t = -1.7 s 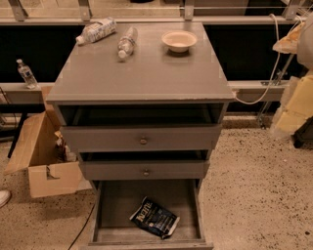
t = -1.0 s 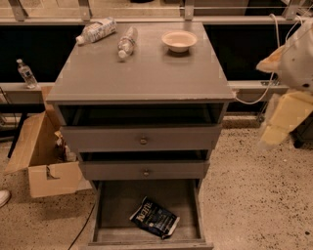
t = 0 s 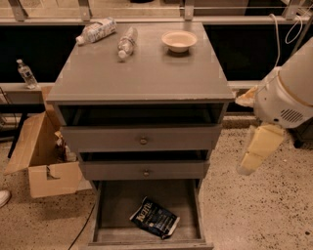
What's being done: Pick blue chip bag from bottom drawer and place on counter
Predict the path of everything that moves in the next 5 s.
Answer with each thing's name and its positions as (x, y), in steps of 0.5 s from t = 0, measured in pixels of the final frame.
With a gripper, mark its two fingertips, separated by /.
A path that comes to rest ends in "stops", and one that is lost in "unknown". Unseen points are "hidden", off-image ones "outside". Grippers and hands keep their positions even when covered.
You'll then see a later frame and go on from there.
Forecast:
gripper with yellow fingers: (236, 101)/(241, 172) (222, 125)/(222, 190) (208, 148)/(202, 208) (207, 150)/(201, 209) (203, 160)/(196, 215) (198, 172)/(188, 223) (191, 180)/(181, 227) (191, 184)/(181, 229) (191, 190)/(181, 231) (188, 193)/(179, 232) (187, 194)/(178, 231)

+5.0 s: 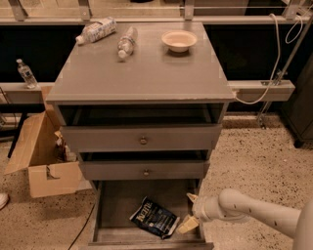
blue chip bag: (155, 218) (155, 218) (155, 218) (155, 218) (155, 218) (154, 217) (154, 214) (159, 212) (167, 201) (171, 200) (176, 200)
gripper with yellow fingers: (187, 194)/(178, 231) (181, 196)/(171, 232) (175, 198)/(165, 233) (169, 200)/(158, 233) (164, 200)/(153, 232) (162, 202)/(152, 230) (160, 204)/(153, 224) (164, 206)/(159, 217) (174, 196)/(170, 205) (179, 195)/(175, 205) (183, 194)/(180, 205)

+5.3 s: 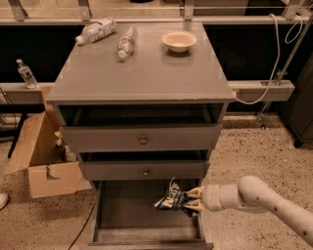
blue chip bag: (179, 199) (185, 194) (189, 188) (192, 173) (196, 151) (201, 133) (212, 114) (210, 87) (203, 71) (195, 64) (189, 66)
gripper with yellow fingers: (186, 193)/(184, 206) (194, 188)/(192, 201) (198, 182)/(197, 196) (202, 166)/(201, 182) (207, 143)/(205, 159) (213, 125)/(210, 141) (225, 106)/(221, 123) (225, 79)/(219, 94) (217, 63)/(211, 76) (208, 54)/(201, 69) (206, 46)/(195, 73)

